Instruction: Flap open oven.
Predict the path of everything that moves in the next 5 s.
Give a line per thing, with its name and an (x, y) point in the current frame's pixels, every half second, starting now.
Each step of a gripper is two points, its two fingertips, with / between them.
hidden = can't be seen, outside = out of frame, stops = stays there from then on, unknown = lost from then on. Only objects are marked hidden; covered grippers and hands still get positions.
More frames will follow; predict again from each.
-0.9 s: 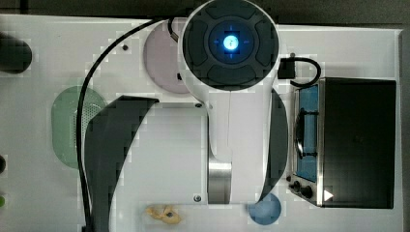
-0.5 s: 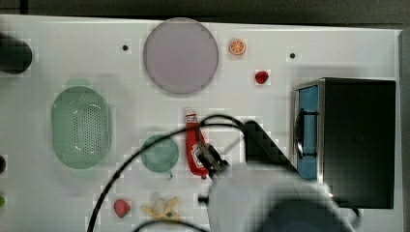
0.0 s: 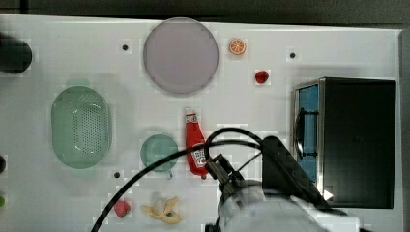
blue oven door with black handle: (307, 133) (307, 133) (307, 133) (307, 133) (307, 133) (307, 133) (307, 133) (307, 133) (293, 132) (279, 131) (272, 131)
gripper: (248, 203)/(224, 170) (244, 185)/(234, 171) (299, 177)/(287, 168) (344, 157)/(330, 152) (329, 141)/(317, 140) (317, 139)/(306, 139) (318, 137)/(307, 136) (318, 138)/(307, 138) (293, 135)/(282, 135) (263, 132)/(255, 133) (249, 134)/(241, 135)

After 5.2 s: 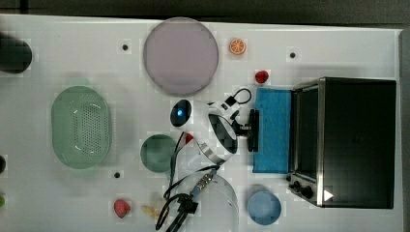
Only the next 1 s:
gripper: (248, 133)/(240, 133) (234, 112)/(225, 107) (243, 111)/(233, 102)

